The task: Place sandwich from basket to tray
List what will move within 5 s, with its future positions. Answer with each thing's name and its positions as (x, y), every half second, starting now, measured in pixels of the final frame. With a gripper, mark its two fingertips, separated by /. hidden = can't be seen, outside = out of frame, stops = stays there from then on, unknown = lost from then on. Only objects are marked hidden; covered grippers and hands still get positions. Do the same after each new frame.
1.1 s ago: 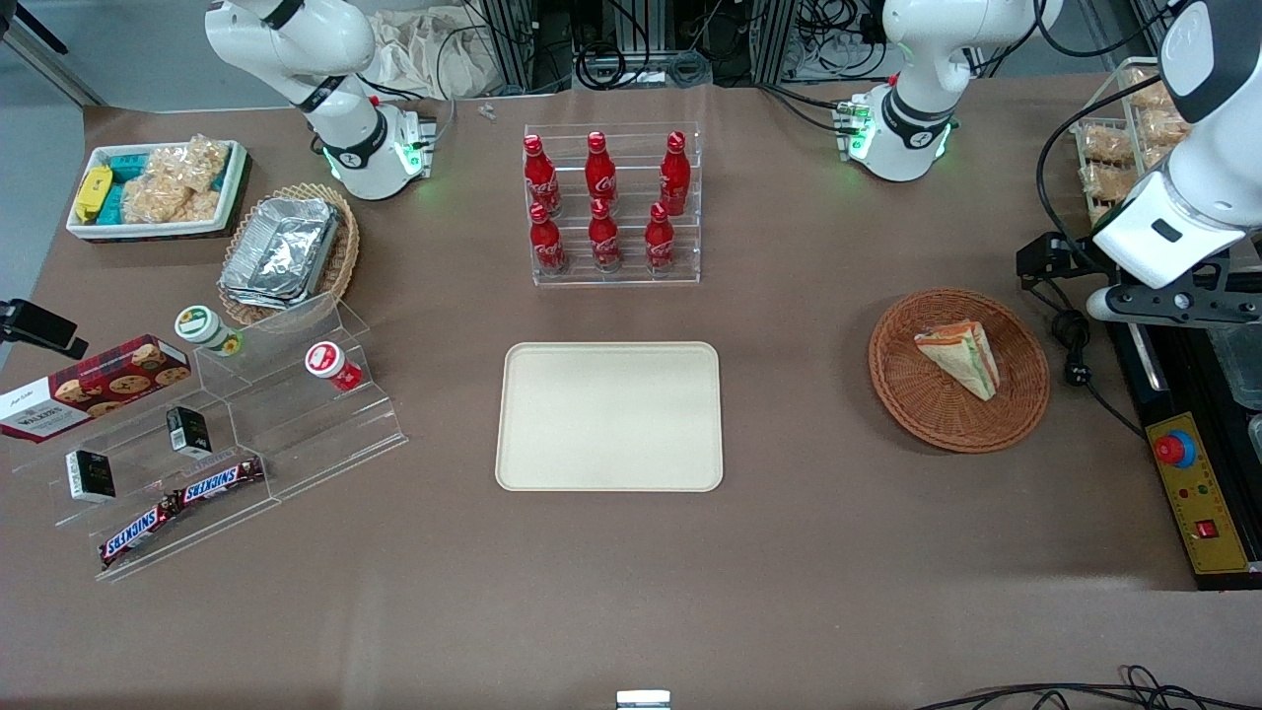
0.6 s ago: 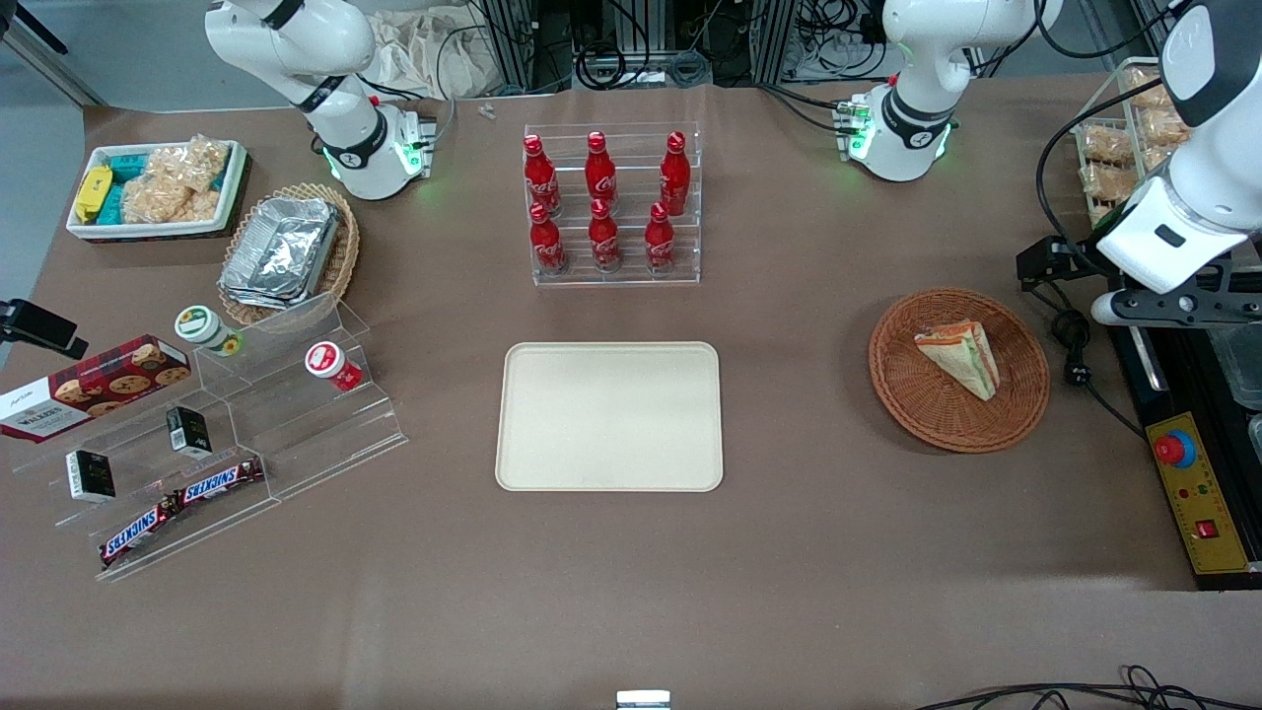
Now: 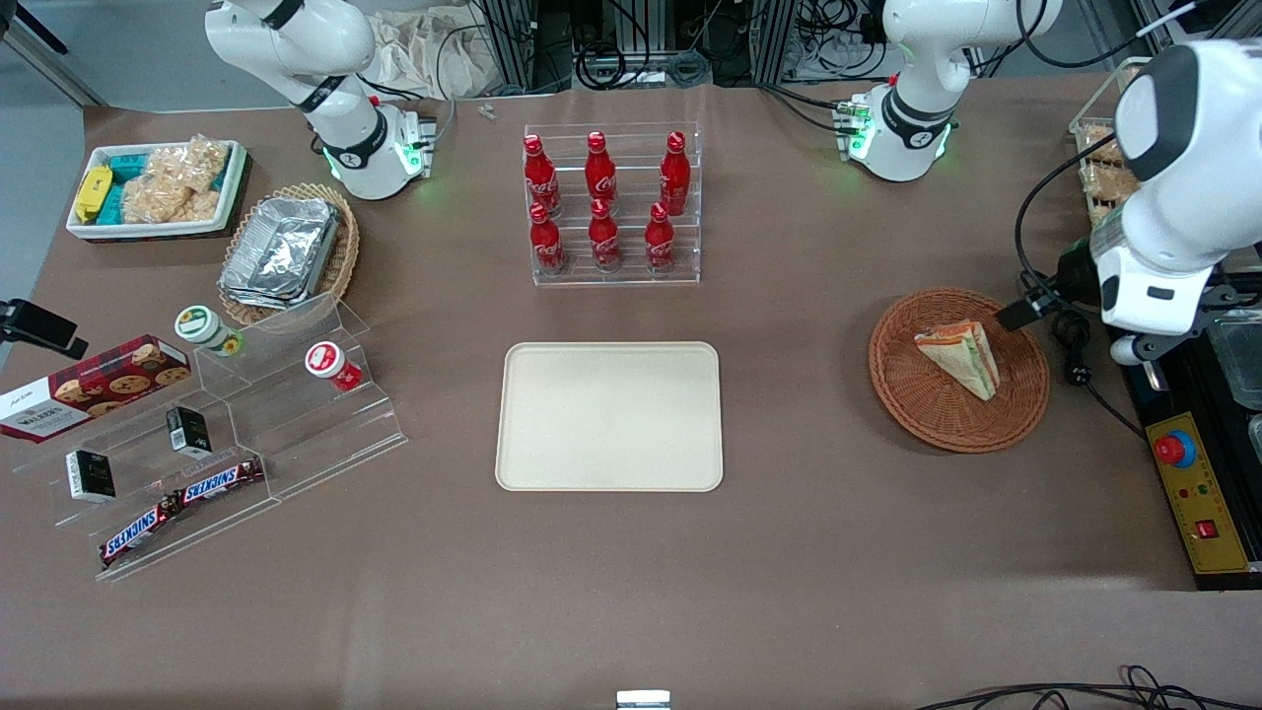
wrapped triangular sandwich: (962, 357) (962, 357) (962, 357) (963, 357) (966, 359) (968, 360) (982, 360) (997, 355) (896, 363) (758, 389) (724, 404)
gripper: (1008, 333)/(1061, 297) (984, 365)/(1013, 319) (975, 369)/(997, 324) (978, 361)/(998, 316) (961, 363)/(980, 320) (964, 359)/(972, 342) (980, 368)/(985, 356) (1030, 346)/(1038, 336) (872, 339)/(886, 334) (716, 377)/(729, 374) (680, 409)/(691, 407)

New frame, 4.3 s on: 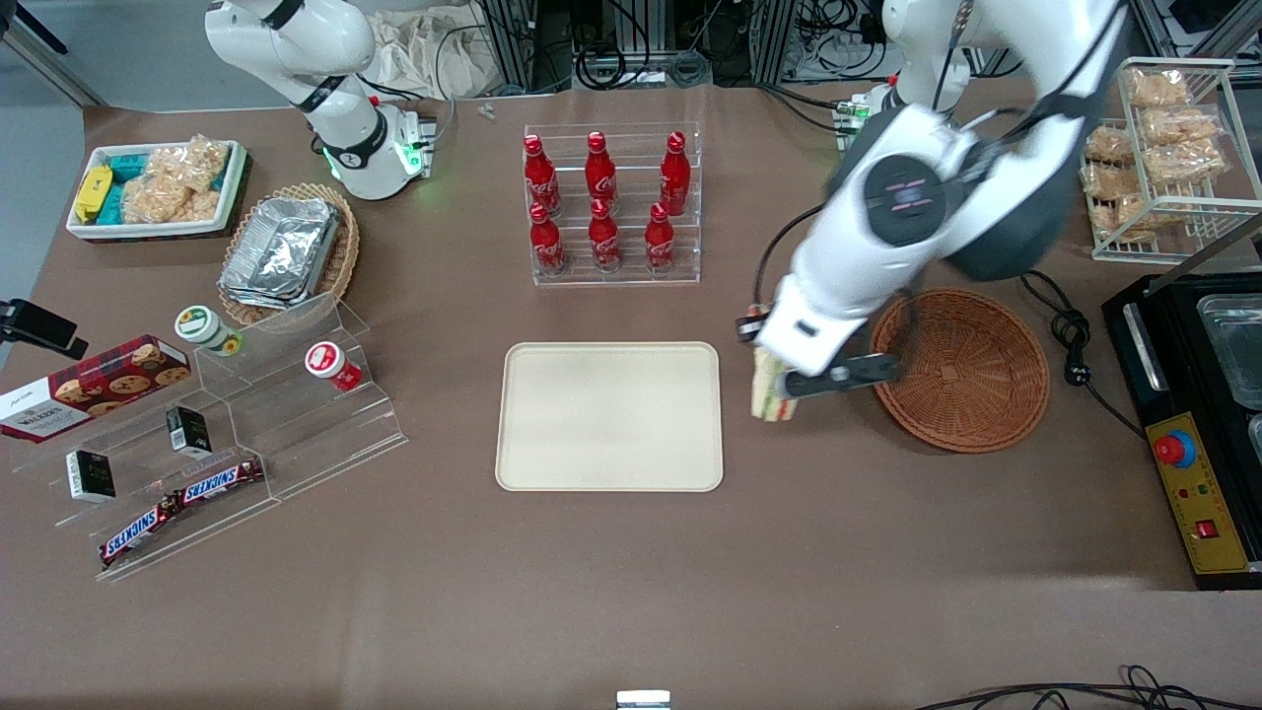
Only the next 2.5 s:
wrapped triangular sandwich: (773, 383) (739, 398) (706, 412) (684, 422) stops
gripper: (768, 354)/(782, 351) (688, 404)/(699, 401) (677, 410)/(687, 408) (663, 415)/(701, 408) (666, 426)/(722, 414) (750, 405)/(815, 388)

